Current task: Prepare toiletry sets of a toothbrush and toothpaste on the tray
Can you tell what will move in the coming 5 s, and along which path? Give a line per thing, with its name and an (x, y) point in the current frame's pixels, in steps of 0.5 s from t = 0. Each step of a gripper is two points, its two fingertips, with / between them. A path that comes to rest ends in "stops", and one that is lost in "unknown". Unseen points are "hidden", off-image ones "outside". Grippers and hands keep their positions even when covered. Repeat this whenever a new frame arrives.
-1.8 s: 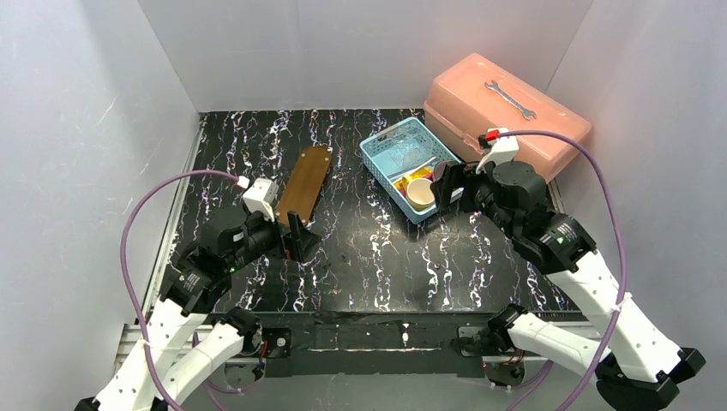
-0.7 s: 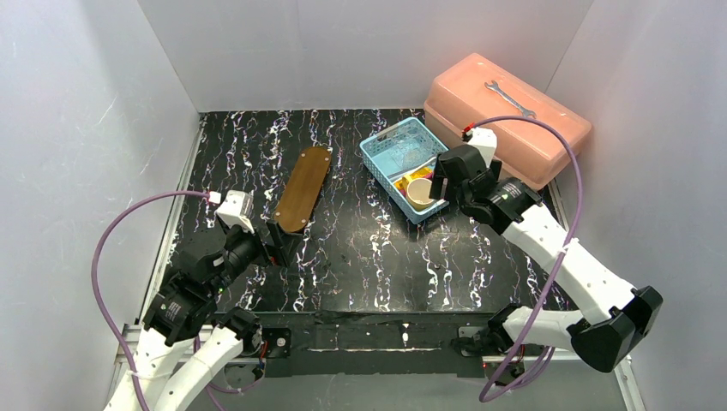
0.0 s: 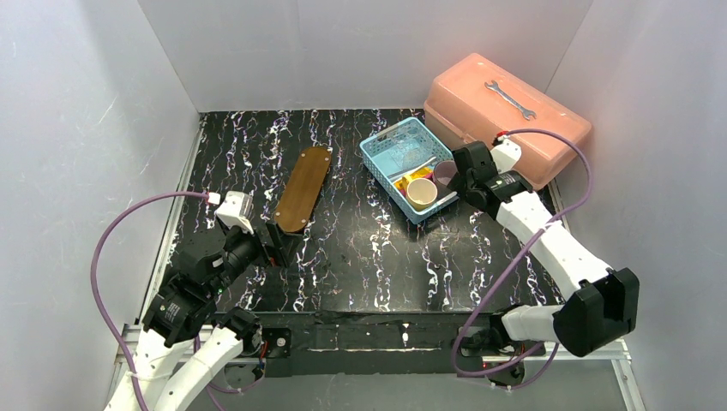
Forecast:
blue plastic basket: (410, 168) (410, 168) (410, 168) (410, 168) (406, 172) (401, 176) (392, 181) (386, 184) stops
purple cup: (444, 175) (444, 175) (444, 175) (444, 175) (442, 174) (438, 173) (427, 171) (418, 169) (411, 168) stops
yellow toothpaste tube: (413, 178) (413, 178) (413, 178) (413, 178) (411, 181) (407, 185) (397, 189) (391, 191) stops
robot's right gripper: (460, 183)/(479, 196) (450, 188)/(465, 201) (447, 193)/(459, 204) (445, 192)/(456, 201) (449, 195)/(452, 198) (449, 195)/(452, 197) (441, 190)/(445, 191) (434, 184)/(438, 184) (431, 181)/(435, 181) (425, 179)/(439, 180) (432, 164)/(449, 165)

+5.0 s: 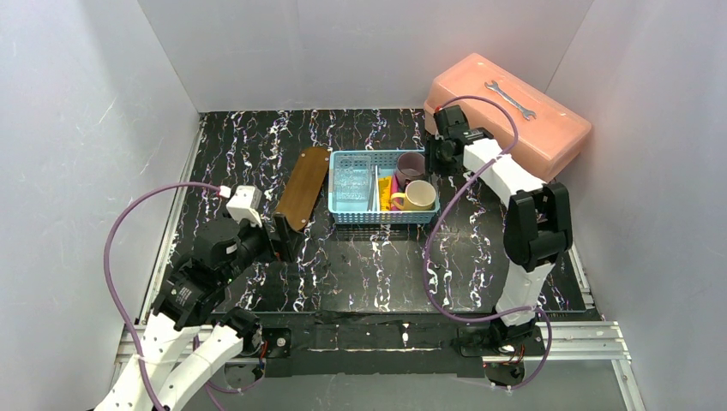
oval wooden tray: (303, 188) (303, 188) (303, 188) (303, 188) (303, 188) (303, 188) (303, 188) (298, 199) stops
robot's left gripper: (272, 227)/(304, 234) (269, 236)/(302, 232) (264, 245)/(294, 229) (261, 242)/(283, 223) (270, 238)/(288, 225) (274, 240)/(287, 230) (274, 237)/(284, 230) (269, 241)/(276, 235) (252, 254)/(259, 248) (251, 257)/(256, 251) (268, 242)/(273, 236)
robot's right gripper: (427, 172)/(443, 173) (437, 155)/(455, 156) (433, 170)/(449, 171) (427, 179)/(442, 178) (432, 188)/(447, 186) (432, 192)/(447, 190) (432, 196)/(447, 194) (431, 196)/(447, 194) (429, 200)/(443, 198) stops

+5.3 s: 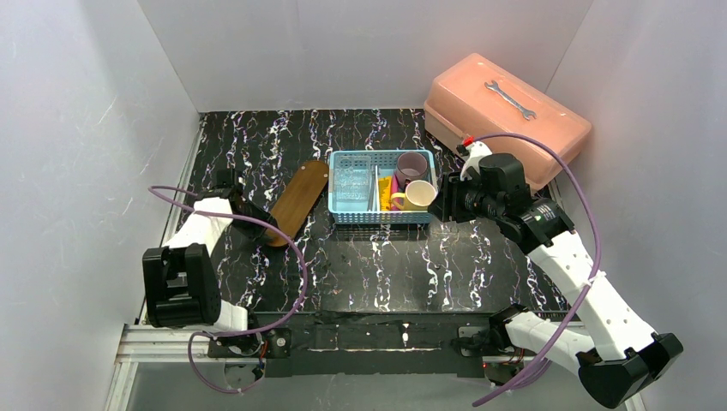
oval wooden tray: (295, 203) (295, 203) (295, 205) (290, 214) (286, 221) (285, 221) (285, 221) (285, 221) (285, 221) (285, 221) (278, 212)
robot's left gripper: (274, 237)/(279, 231) (271, 240)/(275, 235) (268, 243)/(272, 238) (253, 250)/(258, 245) (226, 254)/(231, 248) (229, 244)/(236, 236) (258, 230)/(270, 219) (296, 240)/(309, 229) (301, 246)/(316, 236) (286, 248)/(302, 237) (252, 246)/(264, 232)
robot's right gripper: (429, 206)/(443, 204) (429, 206)/(443, 204) (429, 206)/(444, 204) (429, 206)/(444, 204) (429, 208)/(444, 206) (425, 211)/(439, 208) (410, 219)/(424, 215) (408, 226)/(421, 222) stops

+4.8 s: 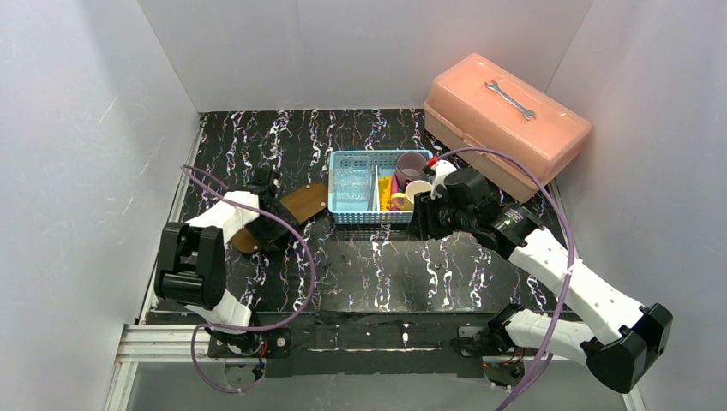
oval wooden tray: (281, 218) (275, 205) (275, 204) (275, 204) (275, 204) (275, 204) (275, 204) (272, 209) (268, 219) (264, 229) (262, 233)
robot's left gripper: (280, 247)/(295, 235) (249, 246)/(261, 232) (256, 234)/(268, 219) (270, 204)/(284, 189) (283, 175)/(299, 162) (296, 162)/(306, 156) (304, 177)/(308, 176) (300, 191)/(303, 191) (299, 212)/(301, 212) (299, 226)/(303, 224) (286, 209)/(297, 205)
robot's right gripper: (406, 229)/(420, 224) (404, 231)/(418, 226) (404, 231)/(418, 226) (408, 231)/(423, 225) (416, 238)/(431, 232) (417, 239)/(432, 233) (418, 240)/(433, 234) (418, 240)/(433, 235) (415, 249)/(429, 245) (383, 271)/(398, 265) (351, 274)/(367, 268)

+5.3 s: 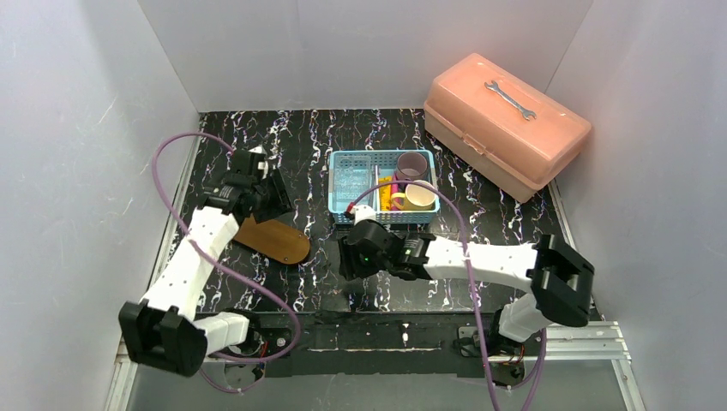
oval wooden tray: (262, 233) (262, 233) (262, 233) (262, 233) (262, 233) (265, 234) (270, 237) (286, 243) (308, 252) (332, 263) (340, 267)
robot's left gripper: (281, 212)/(295, 208) (269, 230)/(290, 226) (260, 237)/(287, 234) (256, 240)/(282, 237) (255, 241)/(282, 237) (253, 241)/(280, 236) stops
robot's right gripper: (340, 270)/(356, 264) (311, 258)/(329, 254) (300, 251)/(318, 249) (302, 251)/(319, 248) (304, 250)/(321, 248) (305, 251)/(322, 248) (316, 254)/(332, 251) (338, 259)/(354, 256) (367, 268)/(383, 265) (405, 269)/(421, 268) (421, 268)/(438, 267)

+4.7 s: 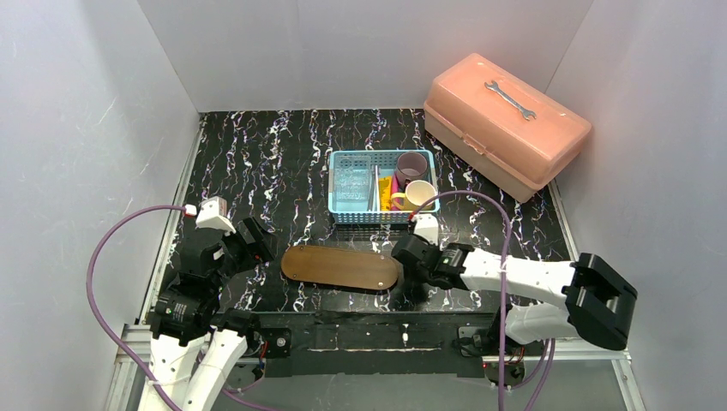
oval wooden tray: (340, 267) (340, 267) (340, 267) (340, 267) (340, 267) (340, 267) (340, 267) (340, 267) (342, 267) (346, 268) (363, 269)
robot's right gripper: (408, 270)/(424, 268) (421, 268)/(437, 267) (404, 268)/(420, 267) (395, 269)/(410, 268) (395, 270)/(410, 269) (398, 270)/(413, 268) (399, 271)/(414, 269) (396, 271)/(411, 269) (394, 270)/(409, 268) (400, 271)/(414, 269) (412, 269)/(427, 267)

